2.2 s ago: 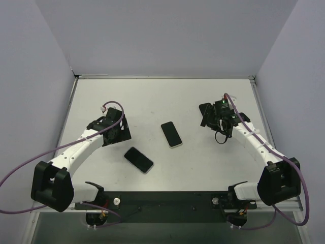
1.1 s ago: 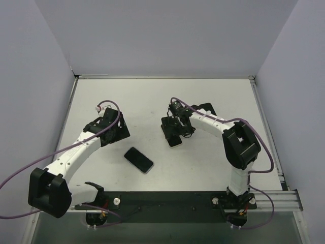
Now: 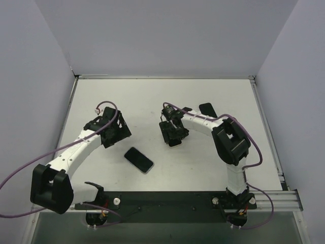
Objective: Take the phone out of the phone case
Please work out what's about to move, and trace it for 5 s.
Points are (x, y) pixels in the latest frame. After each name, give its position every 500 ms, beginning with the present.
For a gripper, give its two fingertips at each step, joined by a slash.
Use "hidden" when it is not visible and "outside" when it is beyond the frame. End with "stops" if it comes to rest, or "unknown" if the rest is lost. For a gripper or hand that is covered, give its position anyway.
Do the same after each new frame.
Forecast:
black-screened smartphone: (172, 134) (170, 135) (168, 136) (166, 136) (164, 130) (158, 115) (156, 115) (155, 114) (153, 101) (152, 84) (149, 72)
beige phone case: (172, 134) (170, 135) (168, 136) (166, 136) (164, 130) (158, 115) (156, 115) (155, 114) (153, 101) (152, 84) (149, 72)
robot's left gripper: (114, 143)/(128, 136) (140, 138)/(149, 130) (153, 136)/(159, 126) (162, 132)/(163, 130) (163, 126)/(163, 125) (154, 107)/(154, 106) (154, 106)/(154, 106) (153, 107)/(153, 106) (150, 95)/(149, 94) (148, 76)/(148, 76) (142, 64)/(141, 63)
robot's right gripper: (168, 142)/(180, 139) (166, 141)/(179, 139) (162, 143)/(174, 141) (160, 145)/(172, 143) (163, 129)/(179, 129) (168, 124)/(179, 127) (164, 124)/(167, 125) (163, 121)/(164, 122) (163, 105)/(163, 107) (166, 85)/(164, 87) (163, 68)/(161, 70)

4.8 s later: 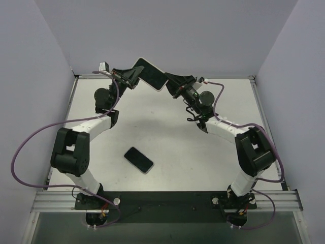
black-screened smartphone: (150, 74) (148, 69) (157, 79) (162, 88) (162, 95) (162, 98) (163, 96) (163, 73) (157, 53) (159, 59) (161, 67)
beige phone case: (150, 74) (148, 69) (157, 79) (162, 88) (162, 95) (162, 98) (163, 96) (163, 73) (157, 53) (159, 59) (161, 67)
robot's left gripper: (145, 68)/(144, 67) (141, 63)/(140, 62) (149, 68)/(149, 67) (159, 89)/(159, 88) (157, 92)/(156, 91) (158, 92)/(158, 91) (159, 92)/(158, 90) (157, 68)/(156, 67) (150, 47)/(148, 47) (156, 53)/(155, 52) (158, 56)/(157, 56)
robot's right gripper: (164, 74)/(163, 76) (163, 67)/(161, 69) (168, 74)/(166, 77) (174, 96)/(173, 99) (177, 98)/(174, 104) (175, 100)/(173, 105) (175, 100)/(174, 102) (178, 75)/(176, 77) (176, 52)/(173, 54) (181, 64)/(179, 66) (175, 76)/(175, 78)

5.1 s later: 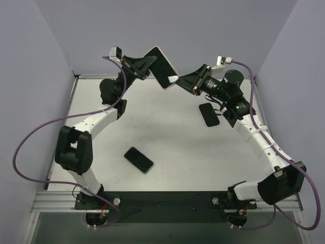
black-screened smartphone: (161, 68) (161, 82) (165, 90) (176, 112) (186, 126) (184, 134) (179, 133) (177, 132) (177, 131) (178, 130) (179, 129)
beige phone case: (161, 68) (161, 82) (165, 90) (176, 113) (186, 126) (184, 134) (179, 133) (177, 132) (178, 131) (179, 130) (181, 129)
robot's left gripper: (159, 58)/(158, 58) (161, 73)/(161, 73) (164, 79)/(163, 79) (177, 123)/(182, 117) (172, 127)/(181, 124) (169, 135)/(178, 132) (168, 138)/(177, 135) (169, 138)/(176, 136) (173, 136)/(177, 136) (175, 135)/(177, 135) (176, 131)/(178, 131)
robot's right gripper: (173, 81)/(173, 82) (166, 94)/(166, 96) (167, 97)/(167, 98) (182, 117)/(183, 119) (186, 131)/(188, 132) (186, 140)/(188, 140) (179, 140)/(181, 140) (176, 139)/(178, 139) (177, 139)/(178, 139) (179, 139)/(180, 139) (180, 136)/(181, 136)

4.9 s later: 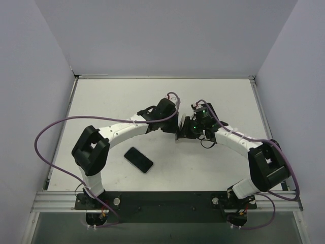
black-screened smartphone: (179, 128) (181, 133) (181, 133) (181, 133) (180, 132) (174, 130) (160, 128) (150, 125) (150, 117) (157, 118) (157, 118)
beige phone case: (180, 128) (183, 133) (183, 133) (183, 133) (184, 133) (187, 132) (191, 134) (193, 131) stops
robot's left gripper: (175, 131)/(177, 131) (178, 137)/(179, 137) (178, 138)/(179, 138) (179, 138)/(179, 138) (179, 138)/(179, 138) (178, 133)/(178, 133) (152, 130)/(152, 130) (150, 129)/(150, 129) (148, 118)/(148, 118) (151, 118)/(161, 121) (140, 116)/(155, 116)
robot's right gripper: (179, 136)/(181, 136) (181, 141)/(183, 141) (181, 142)/(183, 142) (181, 142)/(183, 142) (182, 142)/(184, 142) (183, 137)/(185, 137) (196, 145)/(198, 145) (190, 136)/(199, 138) (202, 127)/(218, 131) (206, 134)/(222, 139) (184, 134)/(200, 134)

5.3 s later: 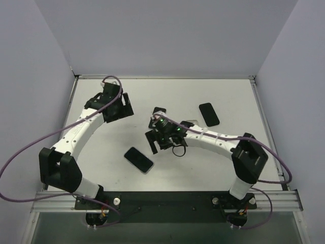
black phone in lavender case: (139, 160) (139, 160) (139, 160) (139, 160) (149, 152) (150, 150) (149, 150) (148, 150) (148, 133) (148, 122) (146, 118)
robot's left gripper: (117, 119)/(132, 114) (106, 127)/(120, 120) (108, 129)/(122, 122) (110, 130)/(123, 123) (120, 140)/(128, 131) (134, 153)/(141, 142) (145, 149)/(150, 142) (146, 146)/(147, 146) (146, 133)/(146, 132) (146, 115)/(146, 114) (145, 113)/(145, 112)
robot's right gripper: (153, 150)/(168, 143) (139, 168)/(154, 157) (139, 172)/(152, 160) (140, 170)/(149, 161) (148, 161)/(159, 154) (147, 158)/(159, 154) (145, 158)/(157, 155) (144, 156)/(154, 154) (149, 137)/(164, 136) (160, 127)/(162, 128) (155, 125)/(156, 126)

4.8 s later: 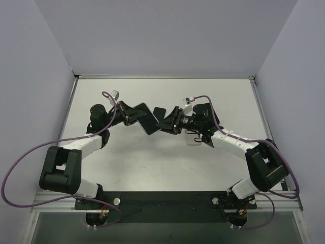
black phone in lavender case: (147, 118) (144, 116) (143, 112) (143, 111) (143, 112) (144, 112) (143, 108) (141, 100) (134, 86) (129, 81) (129, 79)
robot's left gripper: (146, 113)/(146, 113) (143, 111)/(143, 110) (140, 106)/(140, 105) (140, 105)/(140, 105) (141, 106)/(141, 105) (141, 107)/(141, 106) (141, 107)/(141, 106) (139, 97)/(138, 96) (132, 82)/(131, 81) (126, 76)/(125, 76) (124, 72)/(123, 72)
robot's right gripper: (156, 125)/(158, 128) (154, 121)/(154, 123) (153, 114)/(153, 116) (153, 113)/(153, 115) (156, 111)/(155, 117) (156, 110)/(155, 116) (156, 113)/(155, 115) (154, 100)/(153, 102) (149, 81)/(148, 83) (145, 73)/(144, 75) (145, 69)/(143, 71)

